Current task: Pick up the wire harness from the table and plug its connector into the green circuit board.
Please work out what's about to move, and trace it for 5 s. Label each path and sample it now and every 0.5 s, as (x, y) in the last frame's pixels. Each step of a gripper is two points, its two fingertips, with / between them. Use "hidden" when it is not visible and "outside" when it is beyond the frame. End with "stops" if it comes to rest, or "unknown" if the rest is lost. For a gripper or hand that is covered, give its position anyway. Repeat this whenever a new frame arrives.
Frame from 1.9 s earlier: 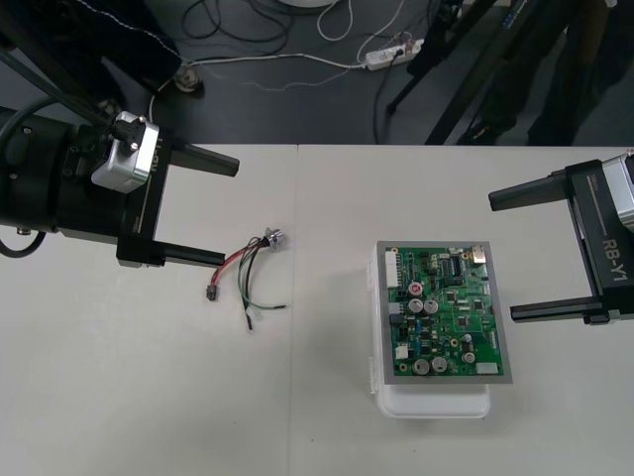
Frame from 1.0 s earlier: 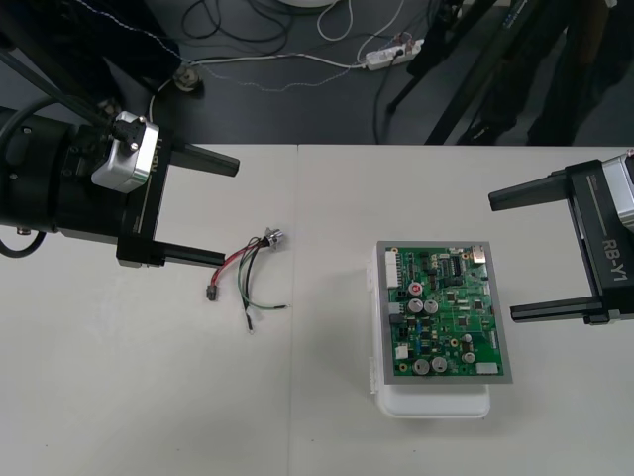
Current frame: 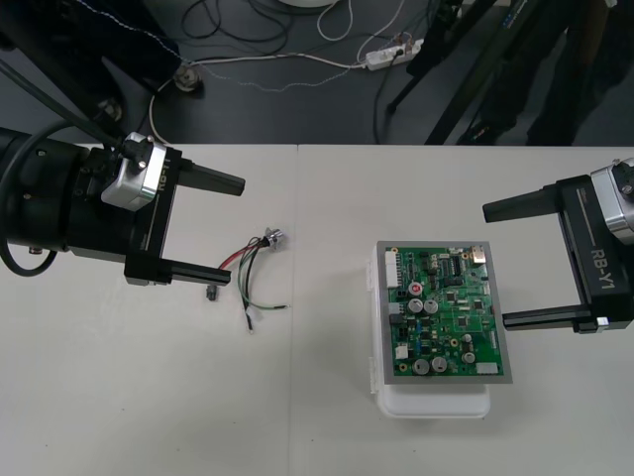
robot's left gripper: (225, 279)/(239, 201) (220, 278)/(234, 202) (199, 270)/(221, 204) (177, 249)/(208, 201) (171, 227)/(209, 197) (183, 218)/(225, 214) (198, 215)/(240, 227) (207, 217)/(244, 241) (220, 229)/(256, 251) (247, 223)/(282, 246) (260, 226)/(294, 250)
robot's right gripper: (500, 310)/(483, 216) (505, 306)/(488, 211) (553, 302)/(526, 208) (558, 292)/(535, 194) (552, 295)/(532, 193) (541, 299)/(522, 199) (524, 304)/(510, 205) (520, 305)/(509, 204) stops

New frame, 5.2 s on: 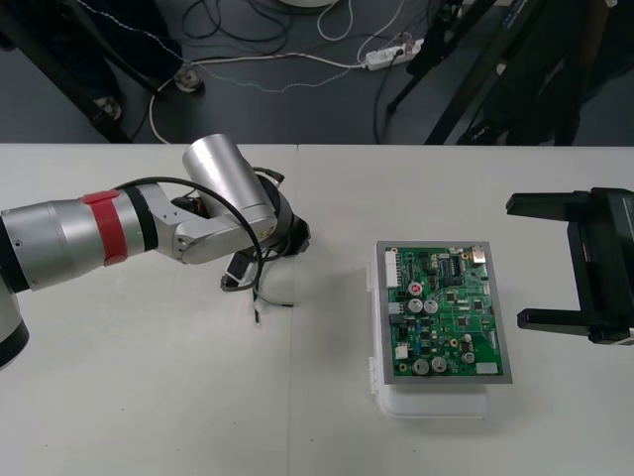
wire harness: (260, 264) (260, 264) (260, 264) (260, 264) (261, 262) (260, 260) (252, 264) (220, 251) (188, 239) (157, 226) (169, 222)
robot's left gripper: (262, 227)/(296, 251) (263, 226)/(297, 249) (258, 228)/(292, 250) (269, 229)/(295, 246) (278, 233)/(291, 242) (279, 231)/(291, 239) (263, 229)/(277, 236) (218, 228)/(233, 232) (196, 206)/(211, 204) (159, 178)/(172, 168) (131, 205)/(143, 183)

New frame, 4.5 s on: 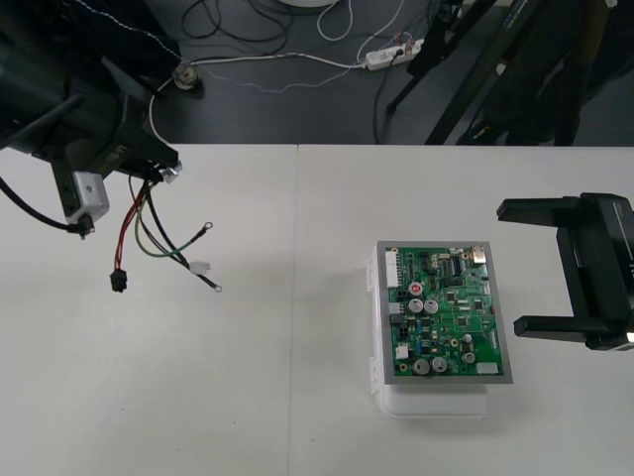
wire harness: (157, 226) (169, 222) (181, 217) (215, 239) (239, 211) (241, 213) (256, 269) (297, 313) (338, 356) (375, 389) (391, 378)
robot's left gripper: (159, 178)/(172, 168) (131, 205)/(143, 183) (156, 232)/(163, 205) (197, 272)/(202, 243) (213, 289)/(215, 261) (227, 291)/(228, 270) (250, 388)/(253, 364) outside/(285, 456) outside/(310, 470) outside/(341, 469) outside/(368, 461)
robot's right gripper: (515, 312)/(499, 211) (515, 312)/(499, 211) (514, 312)/(498, 212) (514, 312)/(499, 212) (519, 316)/(500, 212) (524, 319)/(502, 213) (525, 314)/(496, 209) (531, 313)/(500, 207) (516, 308)/(479, 203) (477, 299)/(431, 206) (451, 332)/(386, 239)

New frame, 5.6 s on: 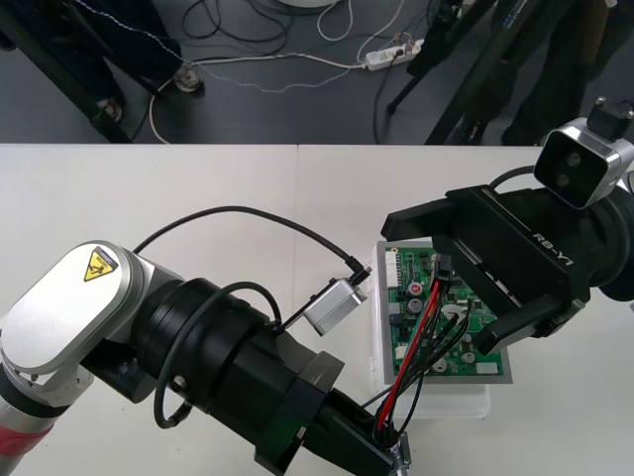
wire harness: (411, 366) (408, 364) (406, 361) (393, 337) (378, 307) (384, 290) (395, 289) (388, 271) (374, 239) (360, 228) (354, 240)
robot's left gripper: outside/(380, 459) outside/(381, 461) outside/(381, 461) outside/(382, 458) (366, 403)/(369, 344) (305, 331)/(306, 280) (235, 352)/(238, 301) (214, 307)/(223, 233) (257, 273)/(261, 186) (320, 295)/(330, 182) (362, 319)/(369, 204)
robot's right gripper: (475, 329)/(391, 230) (463, 311)/(403, 241) (435, 279)/(426, 268) (435, 279)/(425, 268) (435, 280)/(425, 269) (440, 273)/(433, 263) (460, 273)/(454, 263) (442, 258)/(438, 246) (423, 222)/(421, 209) (397, 221)/(396, 208) (392, 228)/(392, 215)

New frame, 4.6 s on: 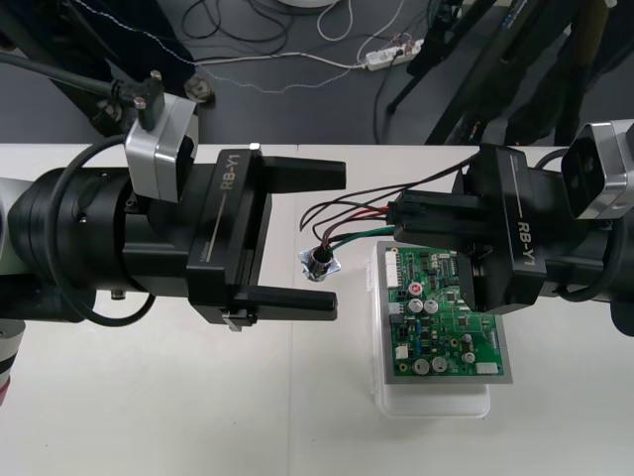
wire harness: (358, 226) (353, 243) (351, 244) (350, 245) (350, 245) (350, 246) (350, 248) (350, 251) (350, 254) stops
robot's left gripper: (329, 306)/(340, 191) (368, 319)/(375, 204) (373, 313)/(378, 203) (358, 315)/(366, 208) (349, 307)/(358, 201) (365, 300)/(374, 191) (365, 274)/(371, 212) (367, 251)/(369, 232) (368, 243)/(368, 240) stops
robot's right gripper: (397, 217)/(396, 204) (391, 234)/(390, 220) (390, 238)/(389, 224) (391, 238)/(390, 225) (393, 238)/(391, 224) (393, 238)/(392, 224) (393, 238)/(392, 224) (393, 238)/(392, 224) (393, 238)/(391, 224) (391, 239)/(390, 226) (390, 285)/(381, 196)

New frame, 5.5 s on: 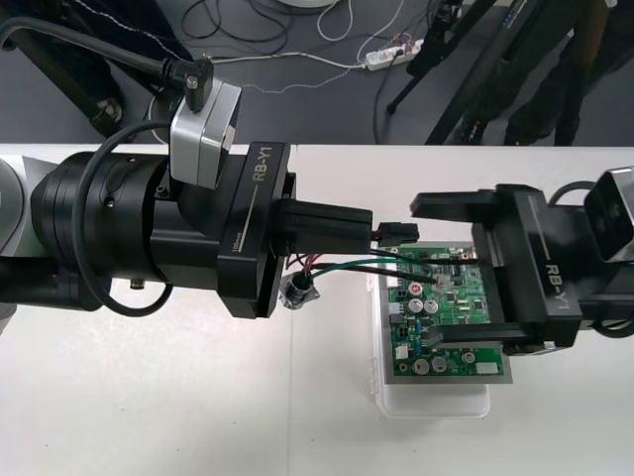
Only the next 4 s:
wire harness: (352, 261) (304, 255) (257, 249) (244, 269) (244, 296) (266, 318) (290, 321) (306, 323) (318, 321)
robot's left gripper: (364, 244)/(364, 241) (316, 235)/(316, 232) (242, 216)/(242, 214) (229, 256)/(229, 254) (229, 292)/(229, 290) (255, 315)/(255, 314) (283, 322)/(283, 321) (300, 325)/(300, 323) (313, 321)/(313, 320)
robot's right gripper: (433, 322)/(415, 208) (511, 319)/(492, 229) (538, 297)/(534, 219) (572, 301)/(568, 231) (563, 326)/(549, 262) (557, 312)/(539, 250) (524, 316)/(513, 252) (526, 331)/(515, 268) (528, 332)/(518, 269)

